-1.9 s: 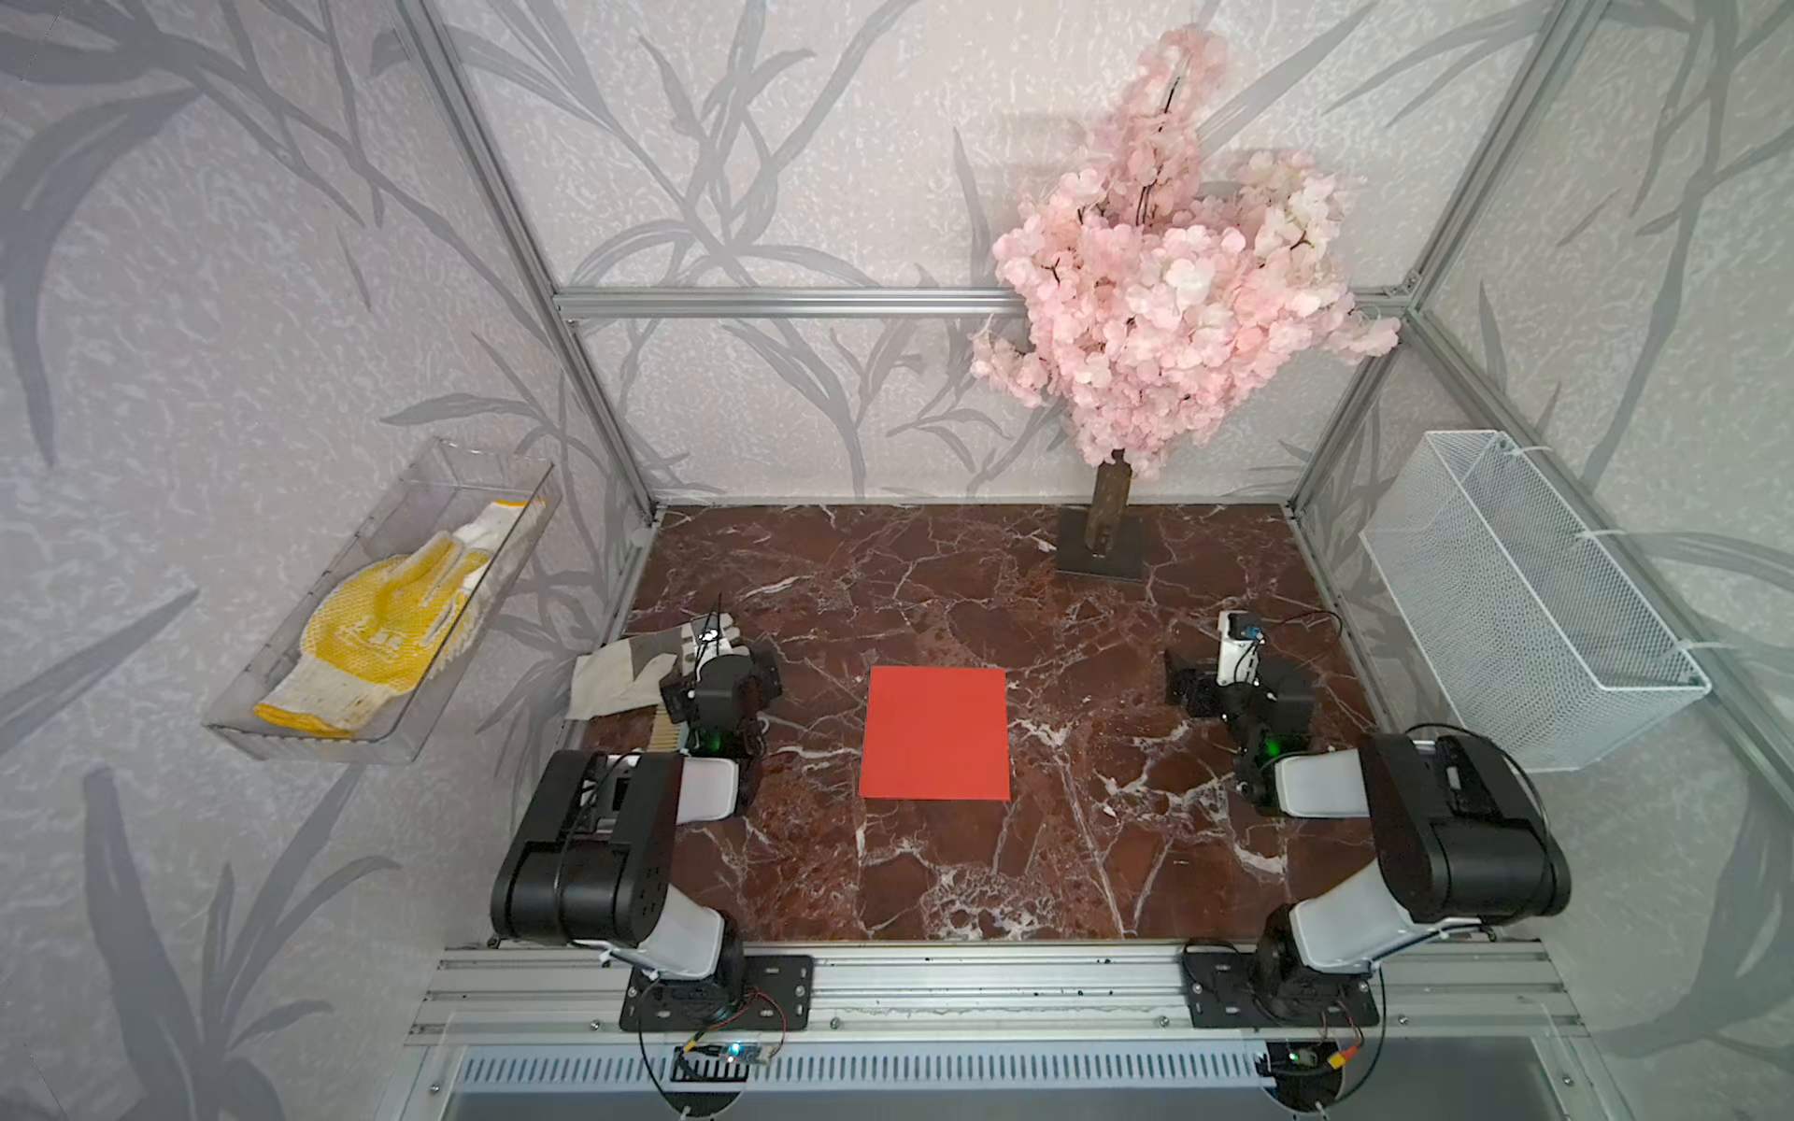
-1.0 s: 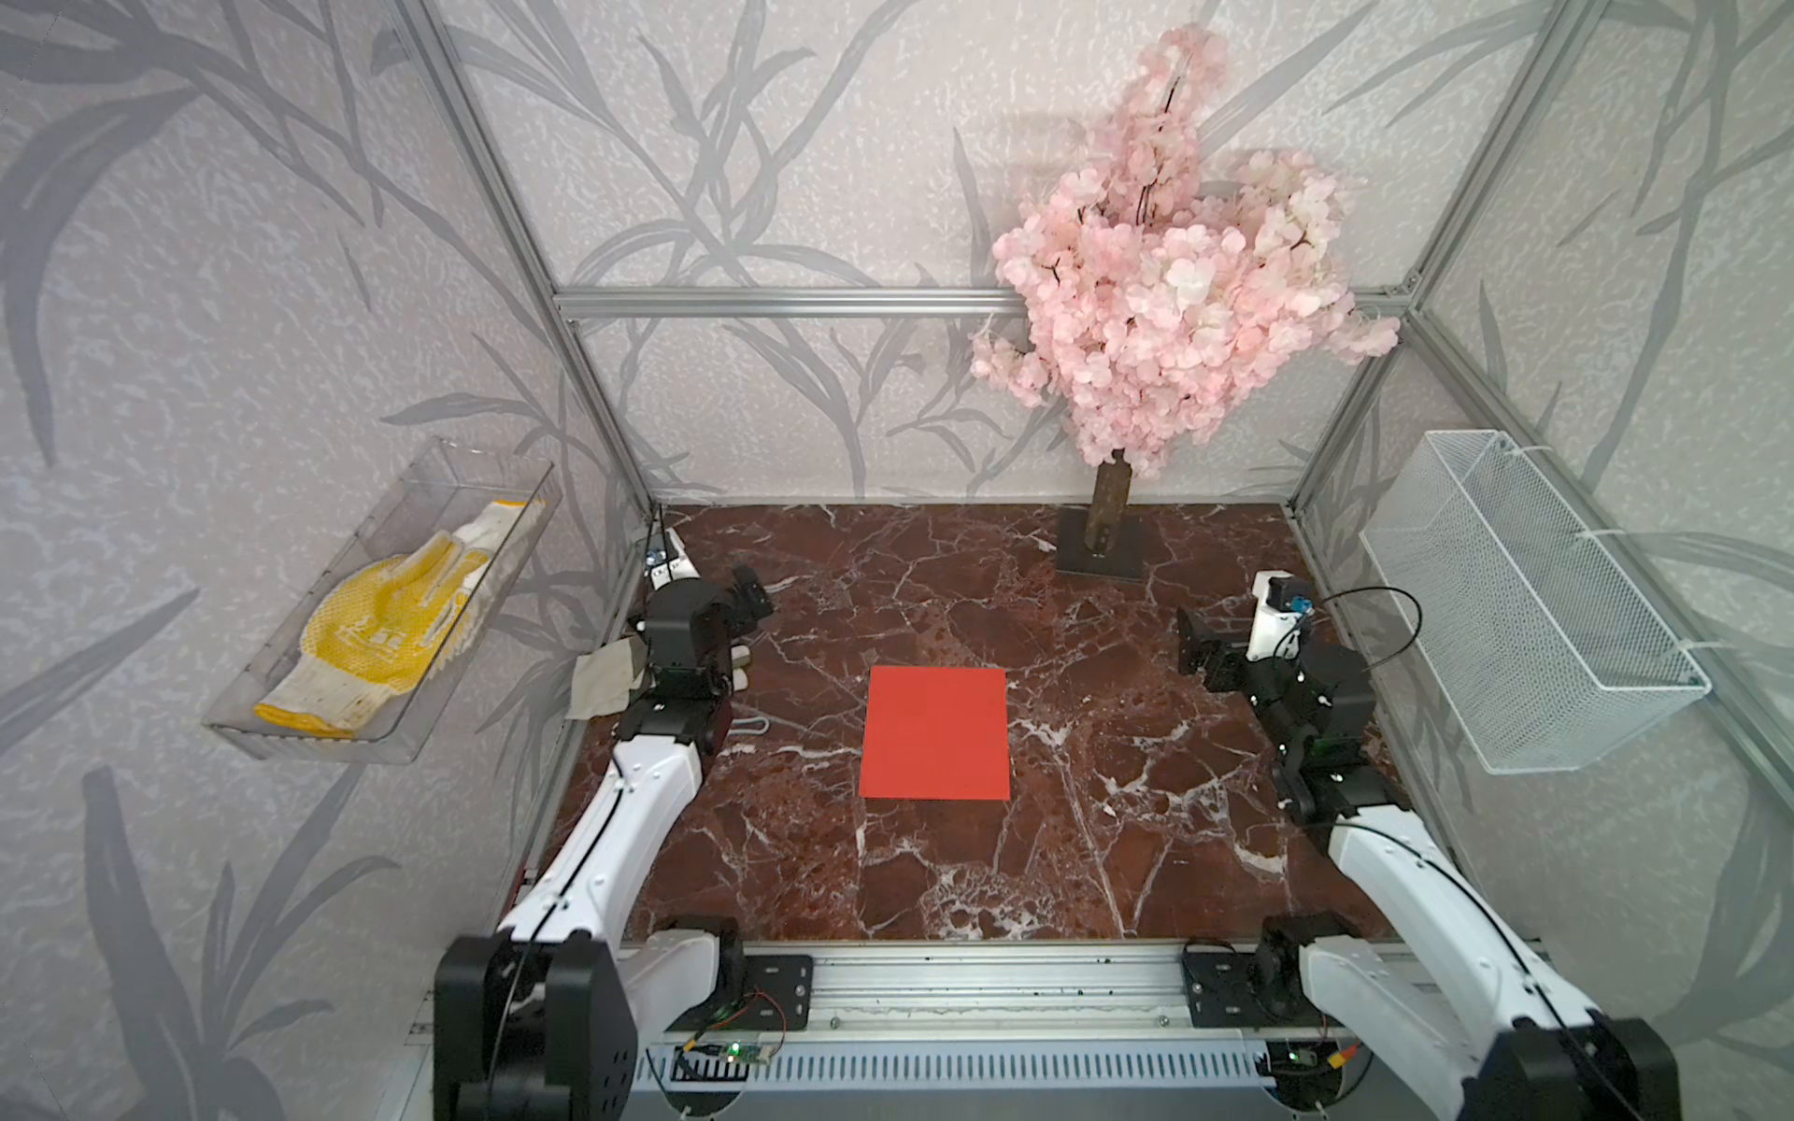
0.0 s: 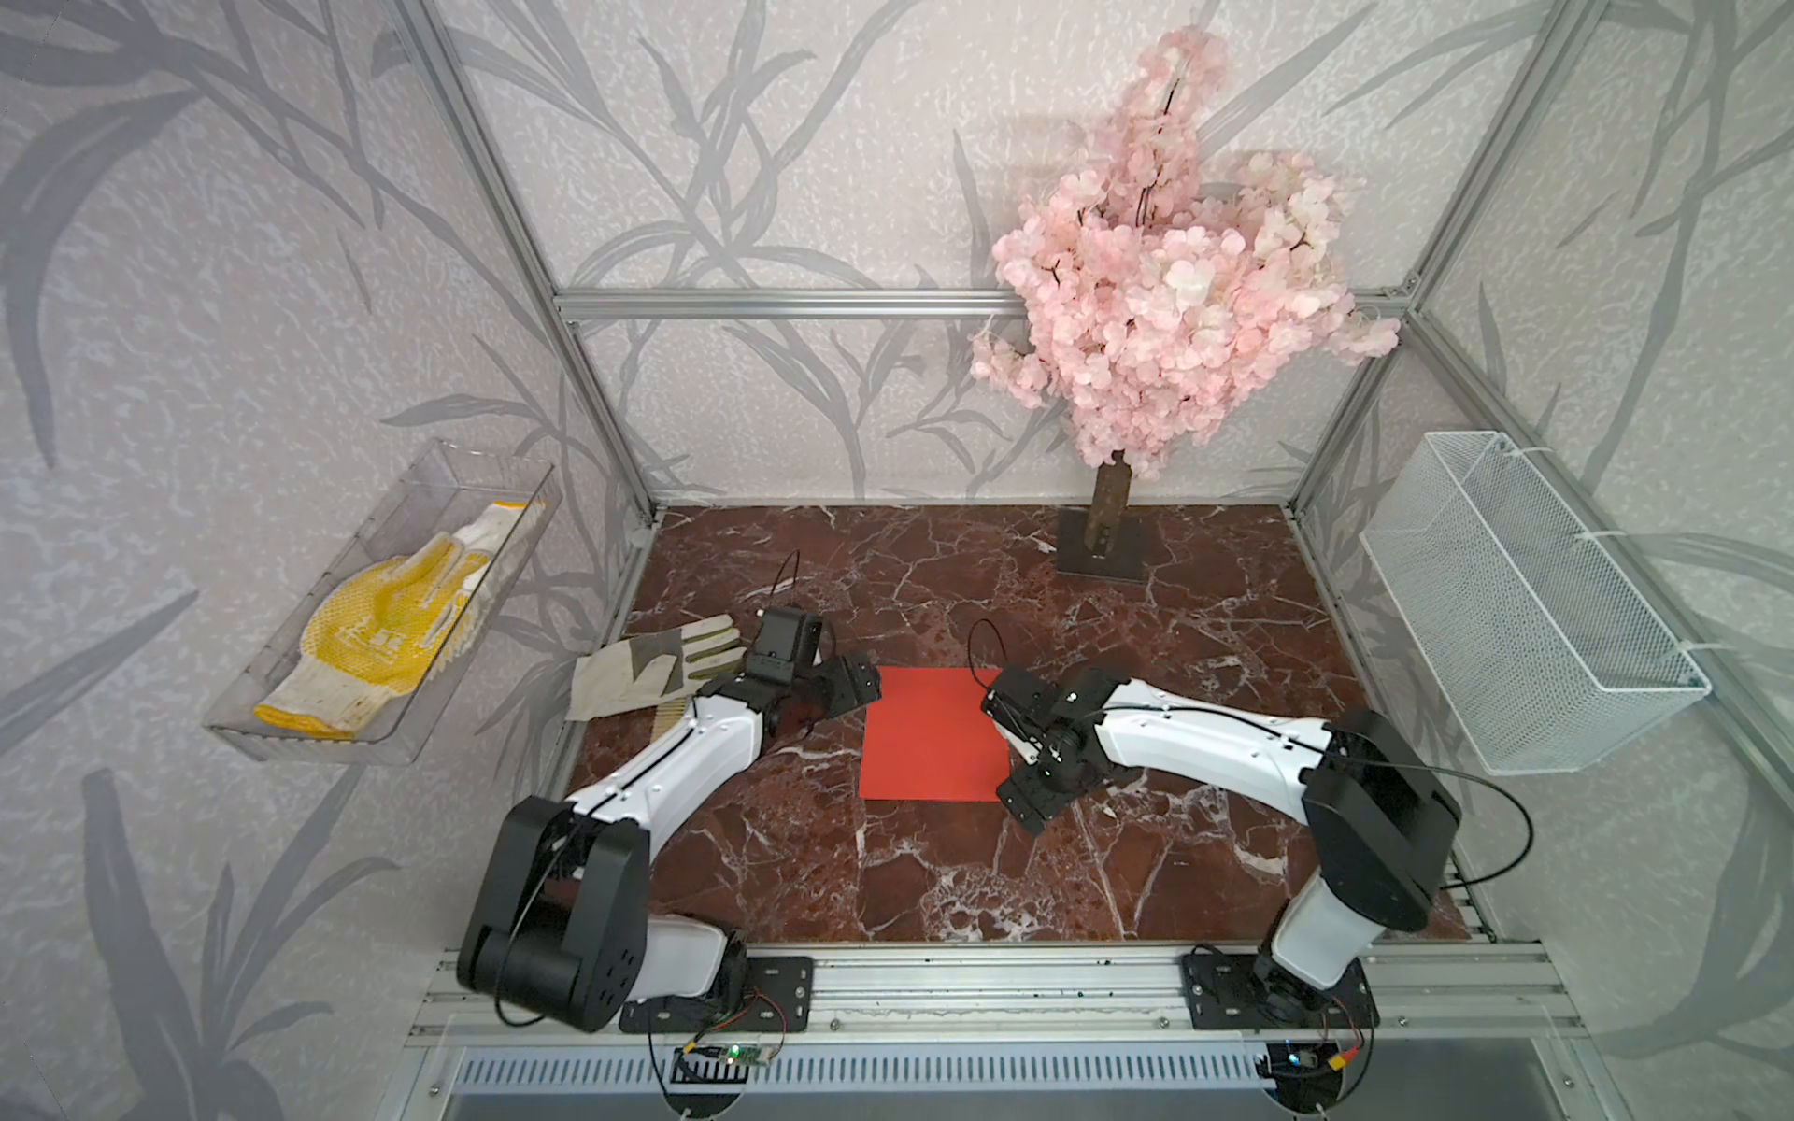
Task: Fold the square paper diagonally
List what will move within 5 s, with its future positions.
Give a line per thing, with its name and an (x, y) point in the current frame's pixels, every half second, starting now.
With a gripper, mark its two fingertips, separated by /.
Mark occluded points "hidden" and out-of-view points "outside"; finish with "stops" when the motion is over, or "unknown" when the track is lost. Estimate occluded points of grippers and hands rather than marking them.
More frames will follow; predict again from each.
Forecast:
red square paper: (936, 731) (936, 731) (936, 731) (940, 733) (943, 734) (947, 734) (951, 734) (947, 731) (975, 699) (1012, 676) (1011, 702)
robot's left gripper: (814, 700)/(874, 675) (846, 676)/(904, 657) (869, 686)/(925, 671) (898, 697)/(944, 688) (911, 718)/(927, 715) (918, 719)/(932, 717) (922, 721)/(936, 718) (920, 715)/(934, 712) (873, 713)/(922, 707) (890, 612)/(943, 654) (975, 632)/(995, 682)
robot's right gripper: (1024, 816)/(1080, 771) (999, 792)/(1054, 751) (1004, 792)/(1056, 751) (1002, 793)/(1054, 752) (1002, 786)/(1056, 754) (991, 698)/(1019, 712) (968, 665)/(983, 685) (968, 679)/(977, 690) (992, 659)/(993, 659) (1032, 639)/(1033, 638) (1031, 667)/(1031, 665)

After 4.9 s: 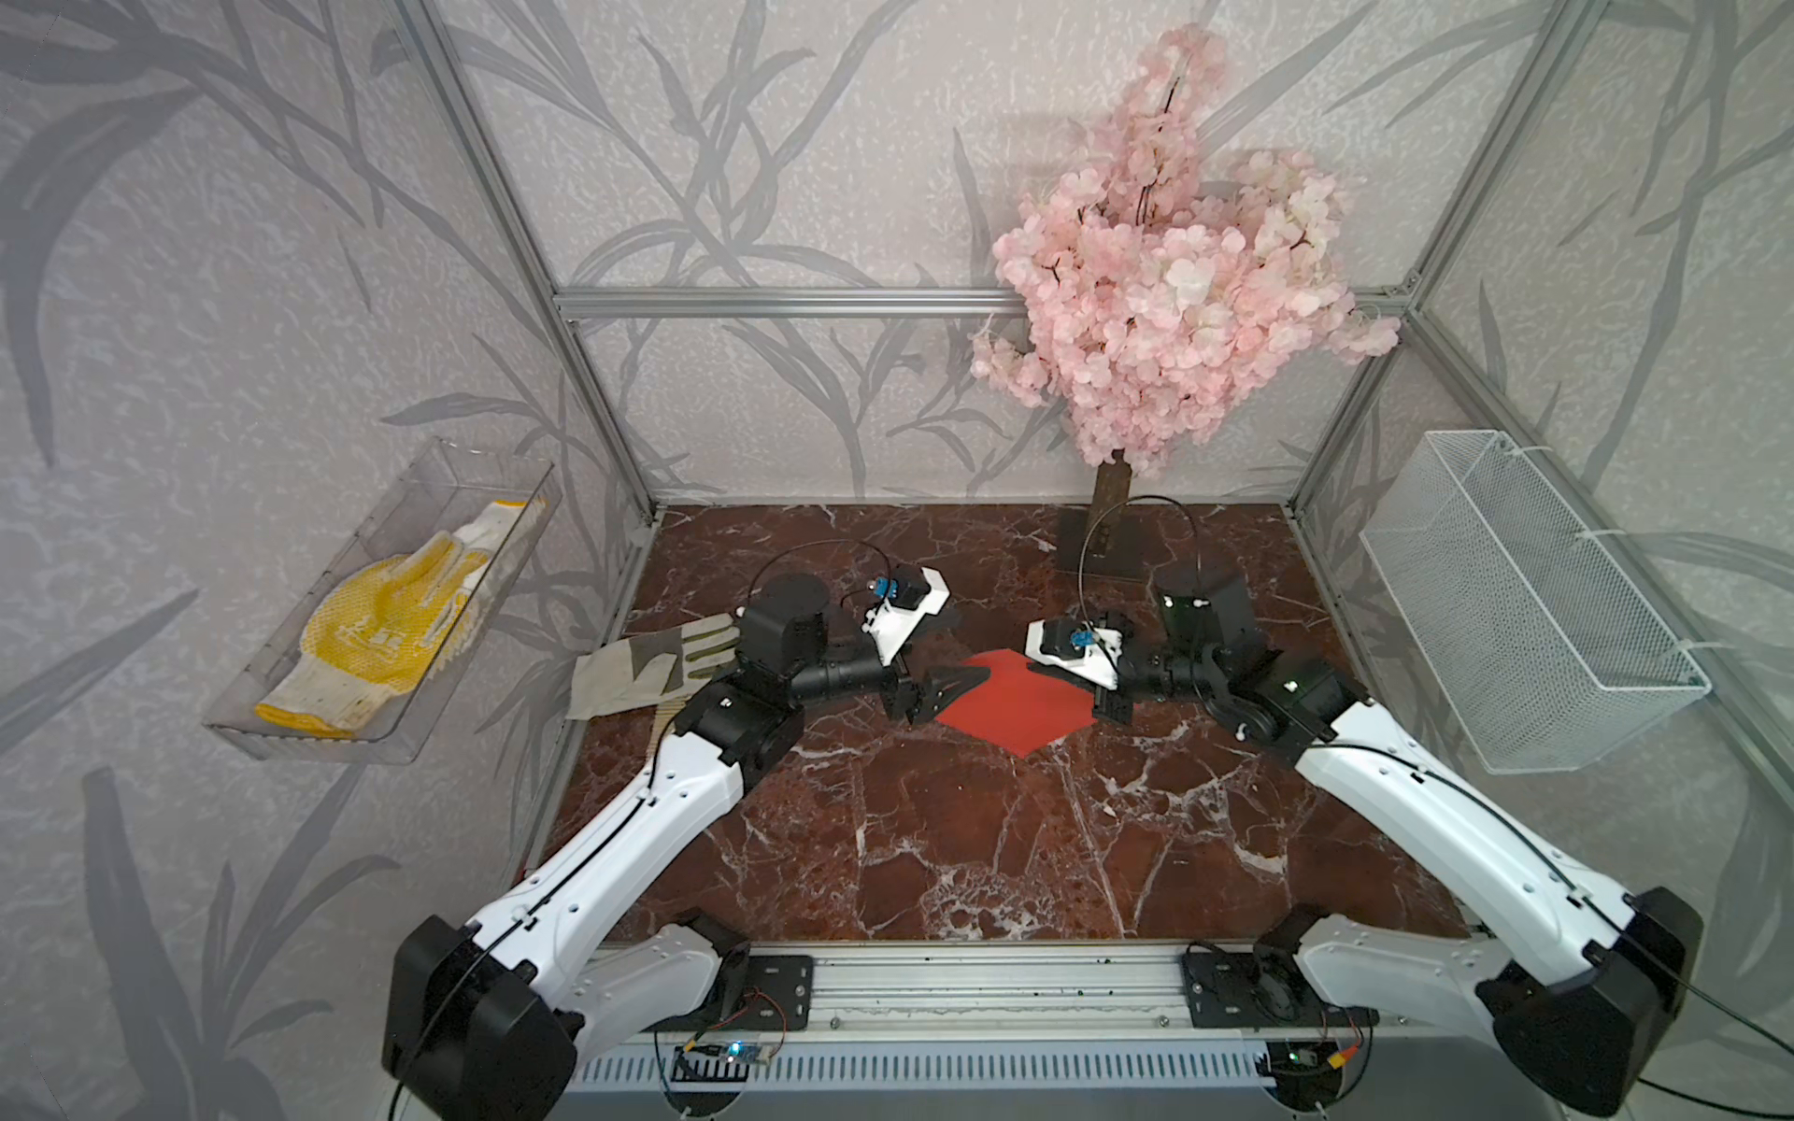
red square paper: (1012, 701) (1005, 708) (999, 691) (981, 640) (954, 603) (945, 603) (947, 606) (945, 603) (939, 604) (941, 652) (962, 700)
robot's left gripper: (961, 619)/(987, 673) (1004, 662)/(1009, 676) (989, 662)/(989, 662) (953, 576)/(953, 576) (943, 576)/(943, 576) (933, 569)/(933, 569) (934, 566)/(934, 566) (931, 562)/(931, 562) (924, 557)/(924, 557) (939, 613)/(939, 613) (976, 665)/(976, 665)
robot's right gripper: (1032, 665)/(1032, 664) (1028, 666)/(1029, 665) (1054, 682)/(1081, 608) (1042, 689)/(1091, 620) (998, 655)/(1045, 606) (1010, 657)/(1043, 615) (978, 668)/(1015, 615) (978, 659)/(1007, 620) (1010, 657)/(1011, 655) (1012, 698)/(1012, 697) (1032, 750)/(1032, 749)

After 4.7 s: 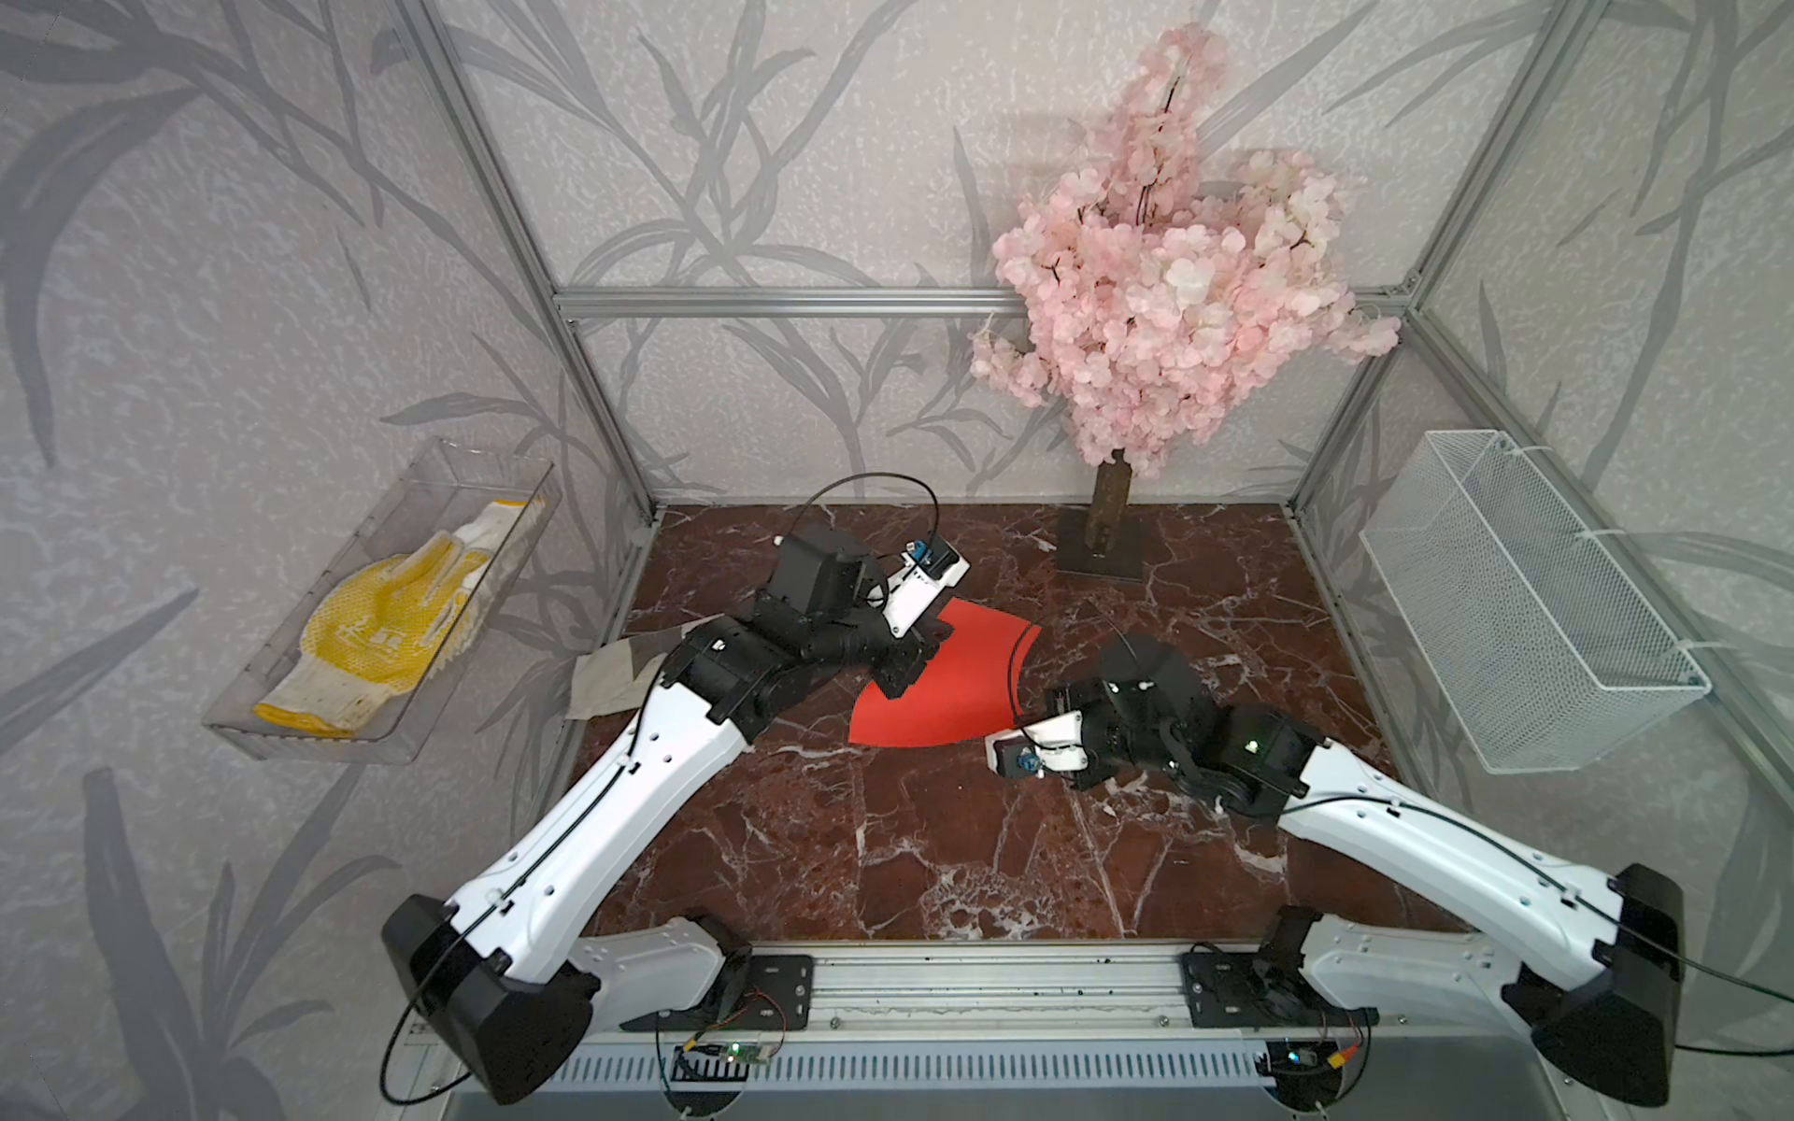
red square paper: (945, 681) (974, 712) (1003, 744) (1018, 763) (1021, 767) (1022, 765) (1015, 764) (1009, 763) (983, 745) stops
robot's left gripper: (950, 631)/(950, 631) (995, 679)/(995, 679) (1015, 707)/(1016, 707) (1018, 721)/(1019, 722) (1018, 722)/(1021, 723) (1018, 723)/(1022, 725) (1018, 724)/(1022, 727) (1014, 732)/(1014, 732) (980, 720)/(980, 720) stops
robot's right gripper: (1020, 721)/(1020, 720) (1030, 761)/(1030, 760) (1041, 758)/(1041, 757) (1041, 753)/(1041, 752) (1045, 758)/(1045, 757) (1044, 746)/(1044, 745) (1042, 738)/(1042, 737) (1044, 730)/(1047, 714) (1056, 707)/(1081, 679) (1029, 734)/(1041, 734) (1020, 748)/(1027, 747)

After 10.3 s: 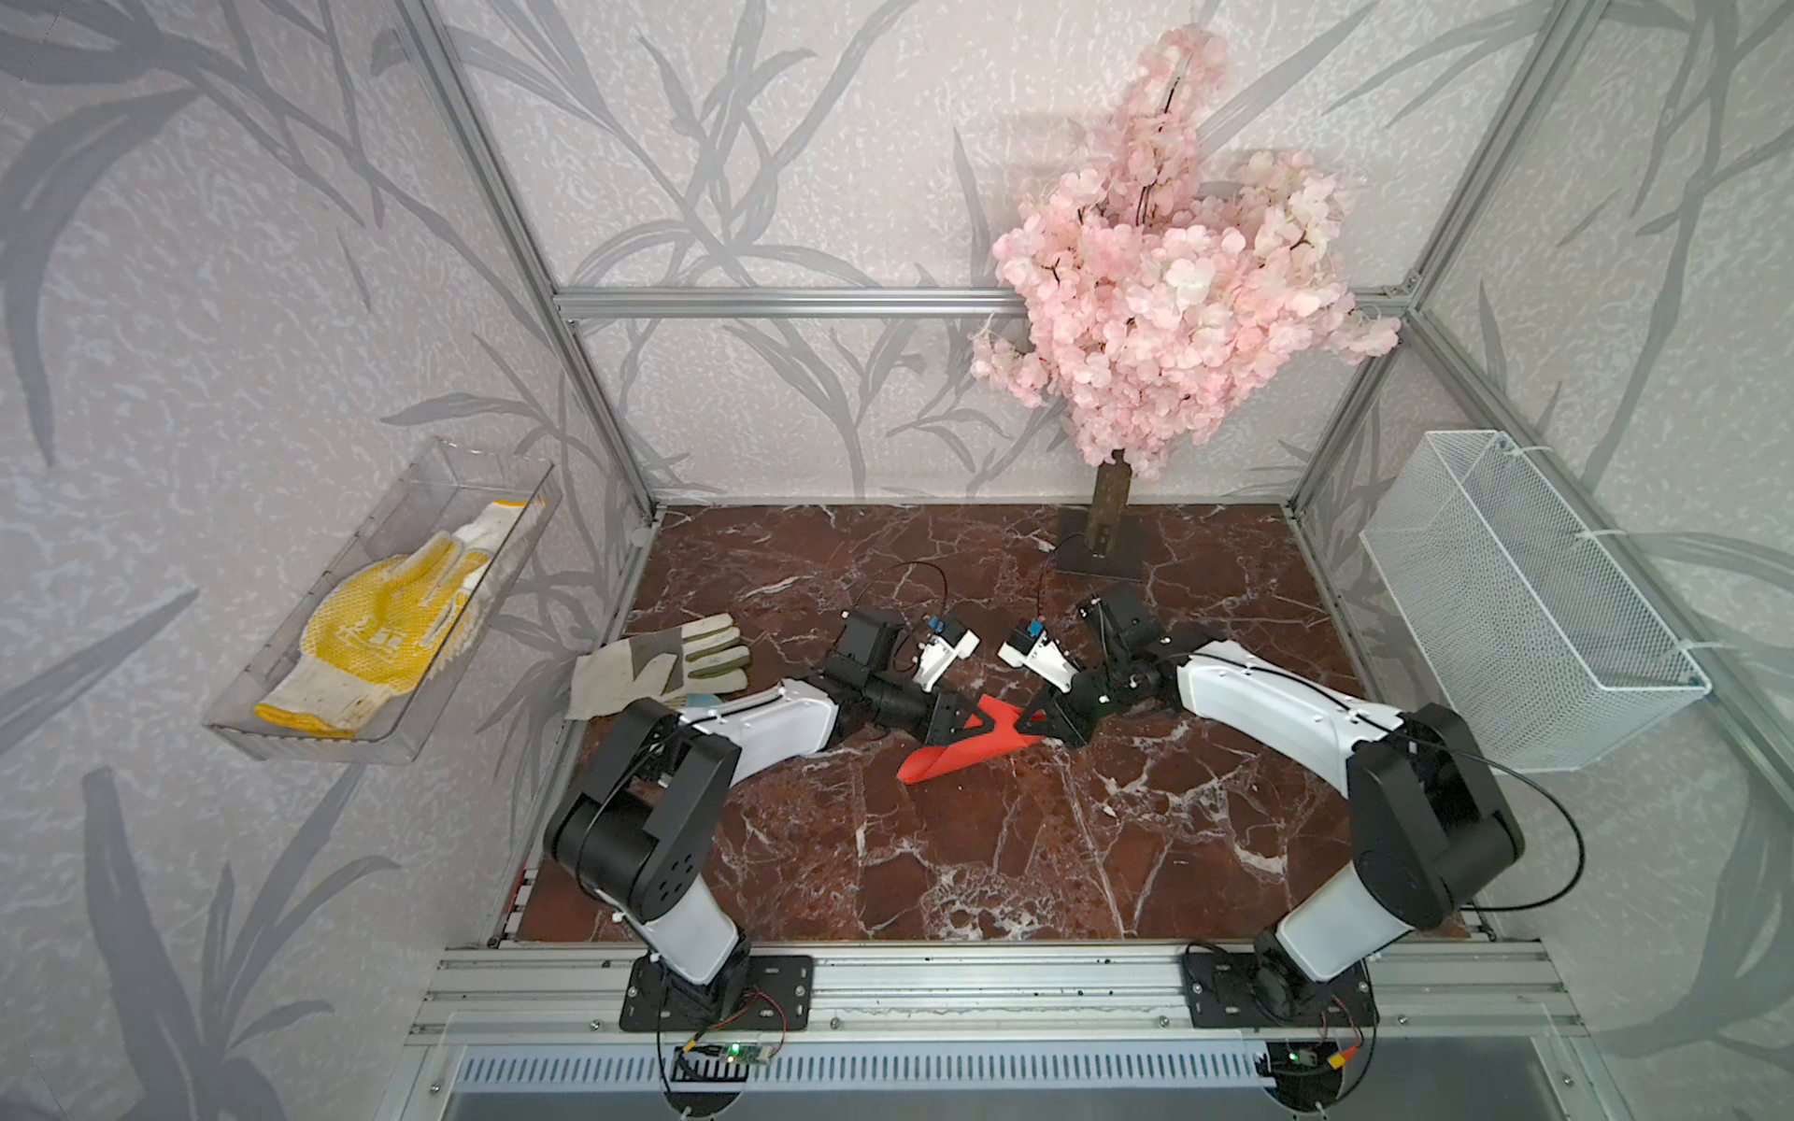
red square paper: (975, 740) (975, 740) (974, 740) (973, 740) (976, 743) (981, 749) (969, 755) (954, 767) stops
robot's left gripper: (988, 723)/(993, 726) (988, 724)/(993, 727) (988, 724)/(993, 728) (990, 725)/(994, 728) (991, 728)/(994, 729) (991, 723)/(991, 723) (976, 740)/(976, 740) (958, 766)/(958, 766) stops
robot's right gripper: (1017, 729)/(1018, 728) (1017, 729)/(1018, 728) (1016, 728)/(1017, 726) (1016, 730)/(1017, 729) (1017, 729)/(1018, 727) (1018, 729)/(1027, 714) (1043, 724)/(1056, 688) (1022, 757)/(1027, 726) (1007, 768)/(1008, 743) (1001, 786)/(1002, 766) (997, 782)/(997, 772)

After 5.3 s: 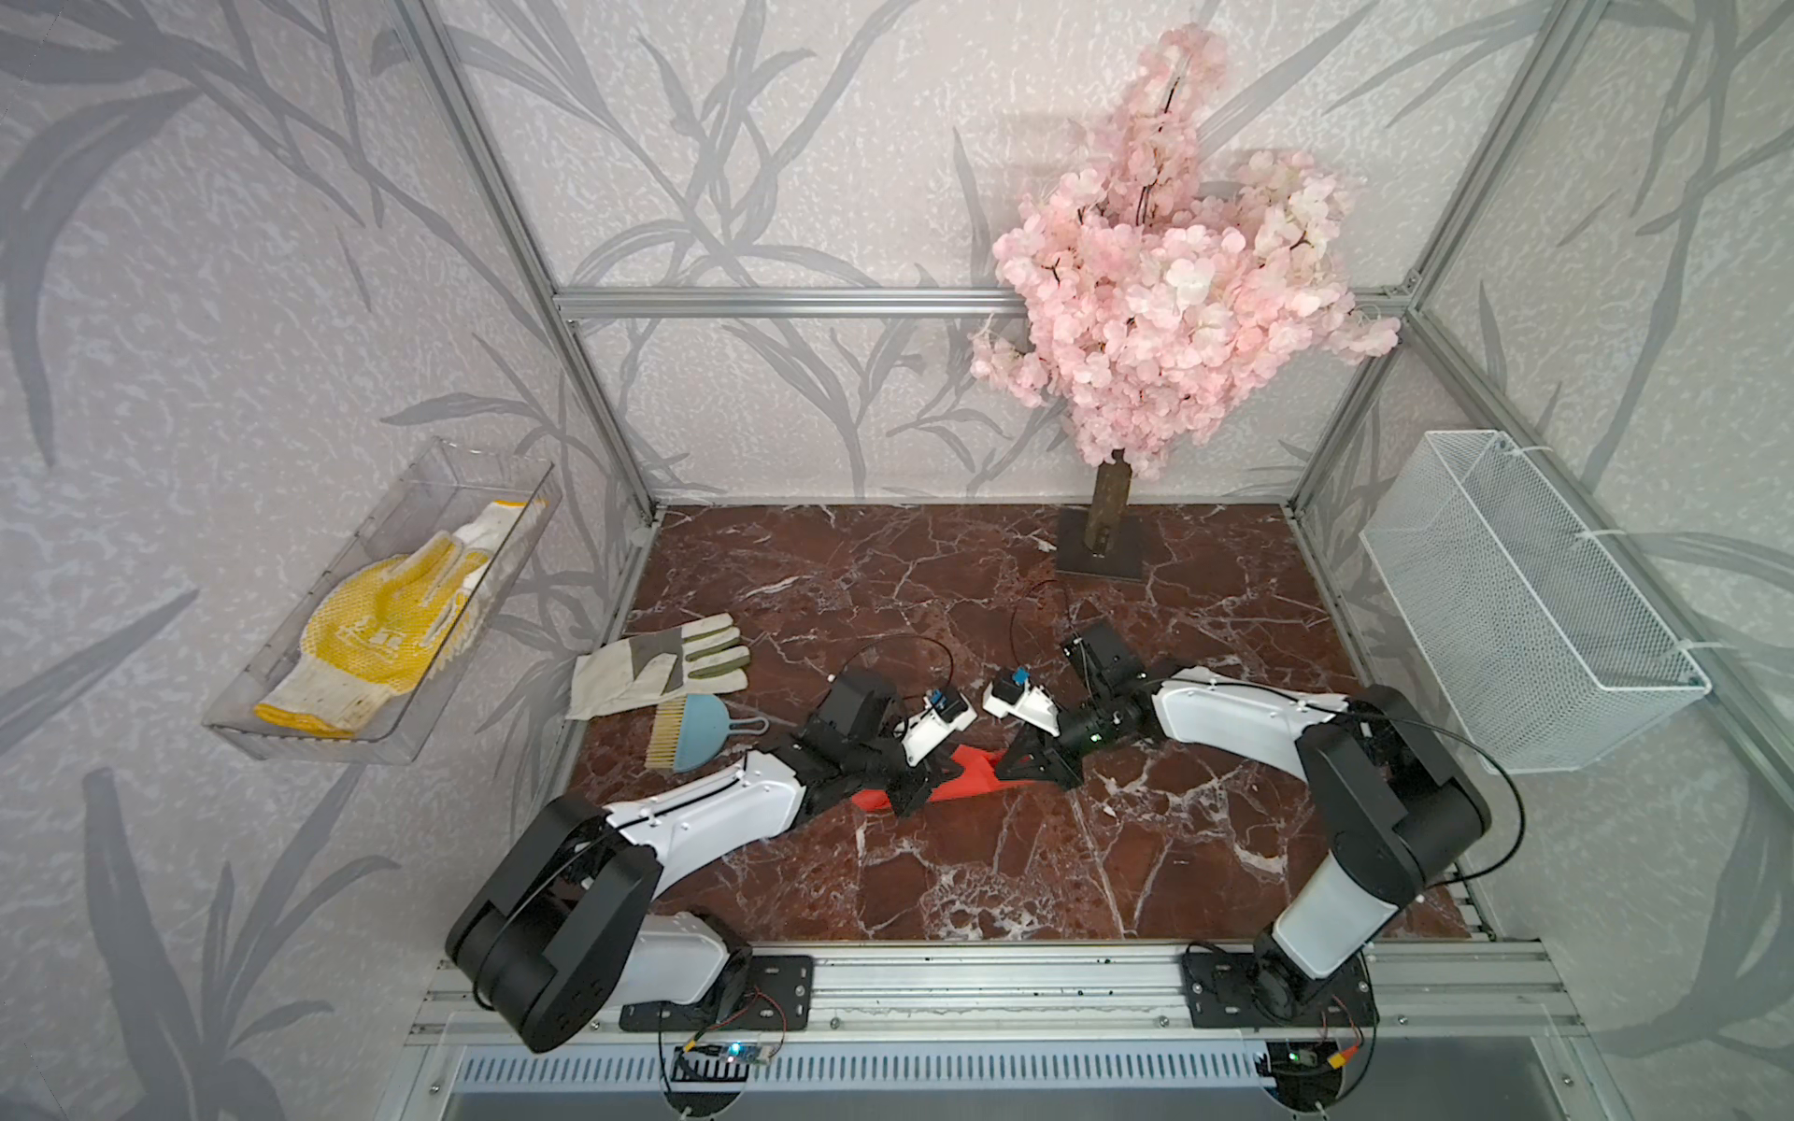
robot's left gripper: (961, 771)/(961, 772) (961, 770)/(963, 773) (960, 771)/(963, 776) (961, 771)/(964, 776) (960, 772)/(963, 777) (960, 772)/(963, 777) (960, 772)/(963, 777) (962, 774)/(962, 775) (962, 772)/(962, 773) (961, 754)/(962, 754) (973, 723)/(973, 724)
robot's right gripper: (997, 777)/(997, 776) (999, 775)/(999, 775) (999, 775)/(999, 774) (1000, 773)/(1000, 773) (1001, 770)/(1001, 769) (1001, 769)/(1001, 768) (1001, 767)/(1001, 766) (1000, 765)/(1000, 764) (1004, 755)/(1007, 741) (1031, 723)/(1039, 691) (1050, 685)/(1074, 657)

